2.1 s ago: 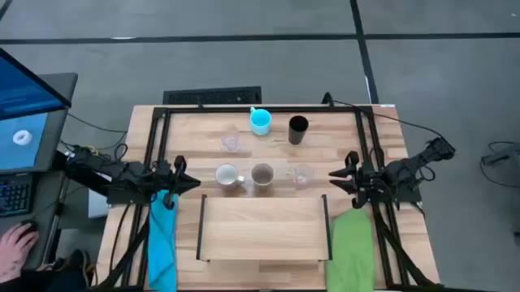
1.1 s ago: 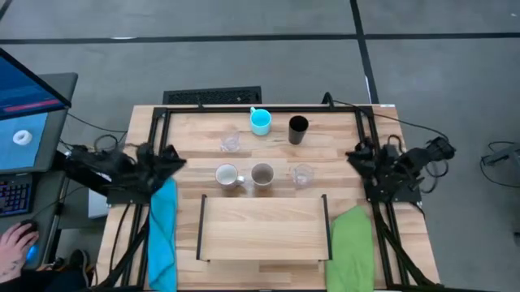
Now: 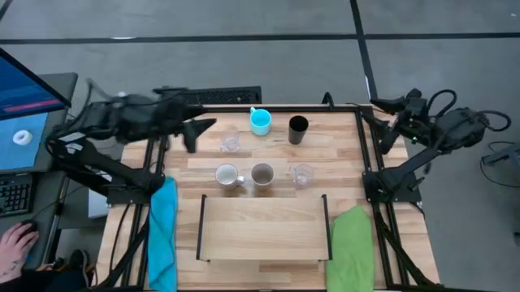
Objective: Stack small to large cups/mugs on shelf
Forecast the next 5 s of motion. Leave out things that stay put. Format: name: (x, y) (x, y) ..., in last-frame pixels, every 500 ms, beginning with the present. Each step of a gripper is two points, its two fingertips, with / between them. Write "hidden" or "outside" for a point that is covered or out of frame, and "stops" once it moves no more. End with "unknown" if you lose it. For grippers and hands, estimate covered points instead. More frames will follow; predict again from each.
black tumbler: (297, 130) (297, 130) (297, 130) (297, 130) (298, 130) (302, 131) (306, 131) (301, 137) (262, 182) (238, 202) (219, 201)
robot's left gripper: (211, 110)/(218, 120) (262, 104)/(270, 111) (285, 113)/(293, 119) (285, 113)/(294, 119) (285, 119)/(294, 124) (287, 124)/(293, 128) (294, 125)/(294, 126) (289, 128)/(289, 128) (248, 167)/(248, 167) (228, 189)/(228, 189) (204, 187)/(204, 187)
robot's right gripper: (359, 115)/(369, 101) (351, 122)/(362, 111) (351, 125)/(362, 114) (350, 130)/(360, 119) (350, 132)/(359, 120) (350, 133)/(360, 121) (350, 133)/(360, 121) (349, 134)/(359, 121) (345, 140)/(353, 126) stops

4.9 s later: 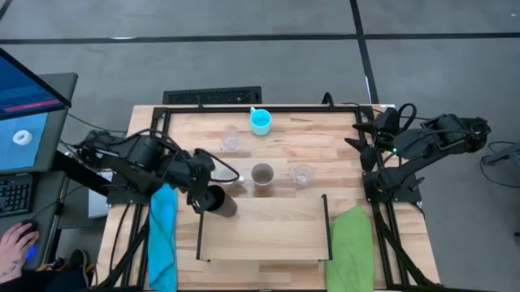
robot's left gripper: (208, 188)/(208, 188) (202, 189)/(202, 189) (201, 190)/(202, 191) (204, 188)/(207, 193) (214, 175)/(218, 184) (231, 136)/(236, 145) (251, 144)/(255, 156) (258, 149)/(262, 161) (260, 152)/(262, 164) (258, 157)/(261, 168) (259, 166)/(259, 167)

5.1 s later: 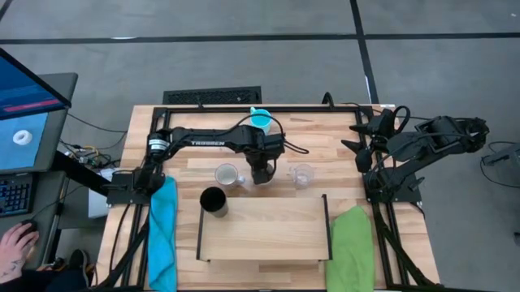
tall white cup: (262, 175) (272, 161) (267, 147) (213, 157) (148, 202) (214, 142) (240, 121) (246, 116) (238, 187) (207, 233) (200, 255)
robot's left gripper: (261, 164)/(261, 164) (268, 150)/(268, 150) (260, 135)/(260, 135) (216, 136)/(216, 136) (149, 185)/(149, 185) (221, 128)/(221, 128) (200, 76)/(200, 76) (224, 92)/(225, 92) (232, 184)/(232, 184) (197, 218)/(197, 218) (199, 241)/(199, 241)

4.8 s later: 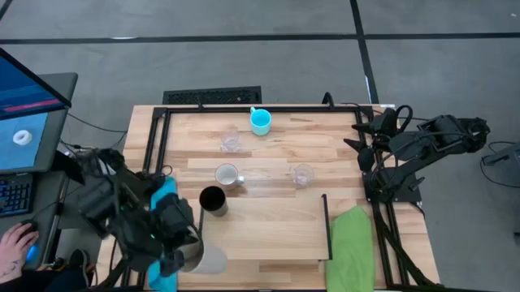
tall white cup: (201, 256) (199, 253) (205, 244) stops
robot's left gripper: (197, 239)/(197, 239) (199, 240)/(199, 240) (205, 231)/(205, 231) (205, 229)/(205, 229) (206, 227)/(206, 229) (206, 229)/(207, 231) (207, 225)/(208, 230) (206, 223)/(209, 233) (213, 213)/(216, 224) (210, 180)/(214, 191) (209, 178)/(213, 189)
robot's right gripper: (343, 140)/(352, 126) (343, 140)/(352, 126) (343, 140)/(352, 126) (344, 140)/(353, 126) (344, 140)/(353, 126) (344, 140)/(353, 126) (344, 140)/(353, 126) (344, 140)/(353, 126) (335, 139)/(345, 125) (280, 147)/(289, 134) (249, 170)/(253, 157)

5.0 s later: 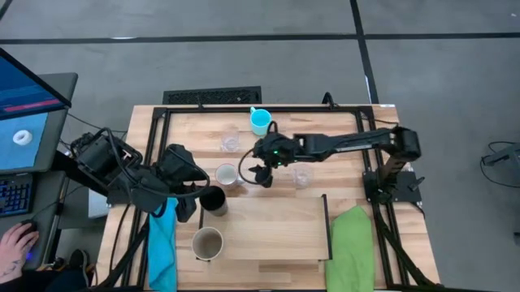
white mug with gray diamond pattern: (228, 176) (228, 176) (228, 176) (230, 176) (234, 175) (237, 175) (239, 165) (255, 144) (277, 148) (282, 152) (282, 144)
robot's left gripper: (209, 178)/(213, 189) (209, 178)/(213, 189) (209, 178)/(213, 189) (209, 178)/(213, 189) (209, 179)/(213, 189) (209, 179)/(212, 189) (207, 180)/(210, 190) (207, 171)/(210, 182) (209, 170)/(212, 182) (211, 169)/(215, 180) (218, 163)/(222, 174)
robot's right gripper: (249, 170)/(253, 157) (237, 173)/(241, 160) (231, 171)/(235, 158) (234, 171)/(239, 159) (237, 173)/(242, 163) (239, 169)/(240, 168) (240, 159)/(241, 158) (264, 130)/(265, 129) (289, 139)/(289, 137) (291, 143)/(292, 142) (289, 144)/(290, 143)

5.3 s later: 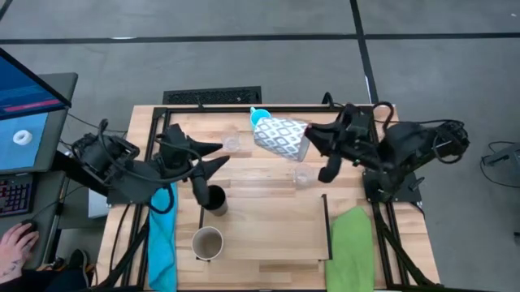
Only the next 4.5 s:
white mug with gray diamond pattern: (282, 139) (291, 133) (308, 127) (313, 126) (312, 125) (311, 126) (307, 130) (297, 138) (287, 135) (272, 135)
robot's left gripper: (224, 146)/(230, 157) (260, 149)/(267, 159) (278, 130)/(284, 142) (294, 123)/(296, 137) (311, 129)/(312, 138) (310, 128)/(310, 132) (310, 127)/(311, 129) (307, 125)/(307, 125) (296, 119)/(296, 119) (286, 116)/(286, 116)
robot's right gripper: (301, 127)/(301, 126) (309, 120)/(309, 118) (323, 114)/(323, 112) (329, 113)/(328, 110) (328, 112)/(328, 110) (326, 114)/(326, 112) (316, 121)/(316, 114) (304, 128)/(306, 117) (302, 130)/(304, 120) (302, 143)/(306, 123)

